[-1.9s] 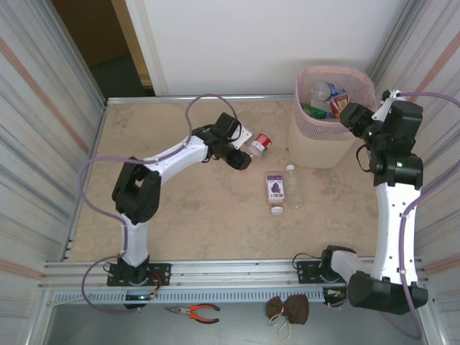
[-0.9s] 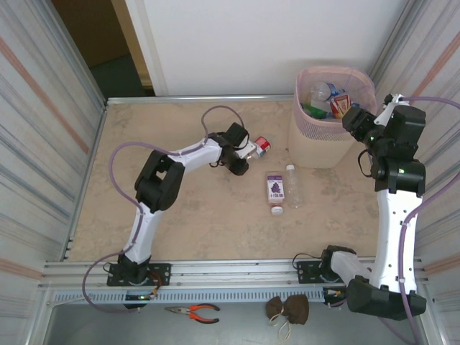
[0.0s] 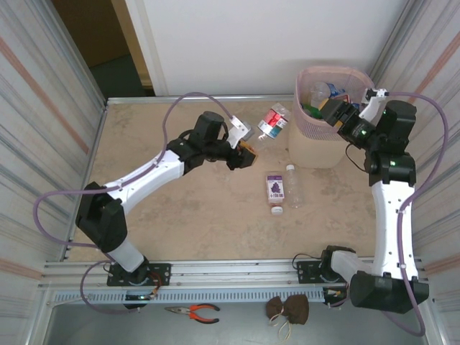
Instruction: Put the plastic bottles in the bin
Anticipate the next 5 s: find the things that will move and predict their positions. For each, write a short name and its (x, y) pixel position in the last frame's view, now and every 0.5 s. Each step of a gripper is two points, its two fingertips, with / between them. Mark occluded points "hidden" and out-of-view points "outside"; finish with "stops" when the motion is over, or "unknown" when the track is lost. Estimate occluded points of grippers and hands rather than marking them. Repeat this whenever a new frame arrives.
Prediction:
clear bottle with red label: (270, 127) (279, 128) (286, 128) (290, 129) (297, 131) (311, 121) (340, 97) (369, 73) (357, 78) (339, 85) (333, 89)
robot's left gripper: (253, 153)/(257, 158) (268, 153)/(272, 159) (270, 154)/(273, 159) (272, 153)/(276, 158) (281, 157)/(284, 163) (275, 154)/(282, 166) (262, 152)/(270, 165) (258, 154)/(266, 167) (258, 153)/(266, 166) (256, 154)/(264, 166) (255, 158)/(263, 170)
robot's right gripper: (322, 105)/(332, 114) (307, 105)/(315, 116) (305, 104)/(315, 115) (303, 105)/(313, 115) (298, 110)/(306, 117) (308, 103)/(316, 111) (359, 68)/(372, 76) (377, 51)/(393, 57) (351, 57)/(368, 57) (330, 72)/(349, 66) (323, 73)/(347, 67)

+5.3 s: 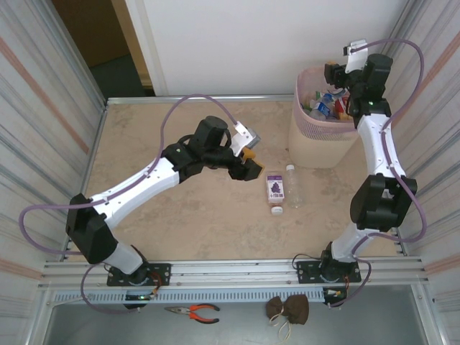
juice bottle with purple grape label: (275, 193) (275, 193) (275, 193) (275, 193) (275, 193) (275, 193) (275, 193) (275, 193) (275, 192) (274, 190) (271, 180)
robot's left gripper: (255, 158)/(263, 169) (255, 157)/(263, 169) (255, 157)/(263, 169) (245, 156)/(254, 167) (199, 146)/(211, 152) (172, 151)/(185, 155) (163, 148)/(176, 151) stops
robot's right gripper: (331, 63)/(350, 59) (317, 79)/(330, 77) (322, 73)/(339, 73) (324, 82)/(342, 85) (282, 135)/(298, 134) (261, 167)/(280, 166) (265, 177)/(284, 178) (263, 179)/(281, 179) (263, 179)/(280, 178) (262, 179)/(280, 178) (260, 174)/(276, 173)

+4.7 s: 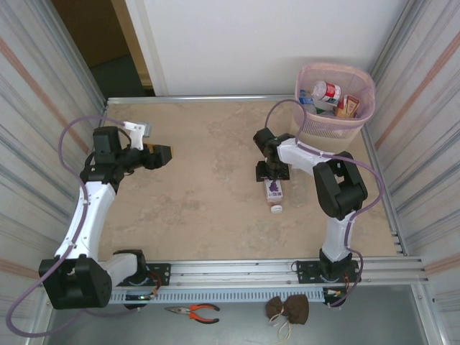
juice bottle with purple grape label: (274, 190) (269, 173) (285, 129) (313, 88) (316, 86) (313, 90) (310, 94) (308, 97) (308, 96) stops
robot's right gripper: (263, 179)/(279, 178) (257, 160)/(273, 159) (276, 108)/(293, 111) (320, 53)/(335, 60) (315, 65)/(331, 72) (310, 68)/(329, 76) (315, 74)/(330, 81) (303, 89)/(318, 94) (306, 87)/(319, 90) (305, 101)/(313, 103) (304, 97)/(315, 99)

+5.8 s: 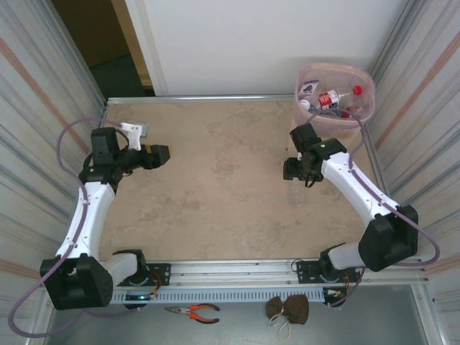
clear unlabeled bottle with white cap: (297, 186) (295, 186) (292, 185) (285, 165) (294, 123) (314, 94) (327, 82) (332, 74) (332, 73) (332, 76) (331, 80)
robot's right gripper: (290, 174)/(308, 175) (287, 184)/(306, 185) (286, 188)/(300, 190) (275, 171)/(289, 173) (276, 125)/(288, 129) (315, 80)/(322, 92) (334, 72)/(334, 87) (341, 66)/(335, 88) (350, 55)/(348, 78) (336, 30)/(339, 47) (330, 45)/(336, 60)

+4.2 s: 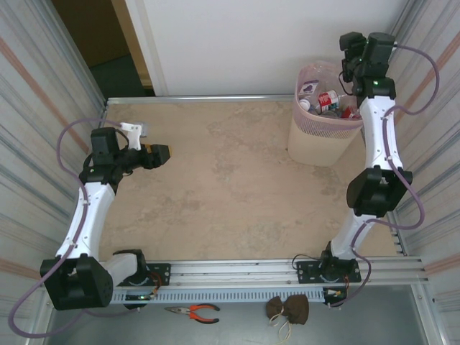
robot's left gripper: (158, 147)/(171, 149) (158, 147)/(170, 149) (157, 147)/(170, 149) (157, 147)/(170, 149) (157, 147)/(170, 149) (157, 147)/(170, 149) (157, 147)/(170, 149) (150, 156)/(170, 153) (138, 172)/(163, 170) (144, 169)/(168, 171) (146, 163)/(169, 167)
robot's right gripper: (346, 41)/(347, 61) (328, 43)/(333, 59) (335, 45)/(342, 61) (329, 45)/(339, 56) (310, 57)/(321, 64) (311, 59)/(323, 66) (319, 53)/(333, 61) (326, 111)/(351, 120) (314, 166)/(340, 170) (310, 165)/(334, 168) (307, 161)/(331, 163)

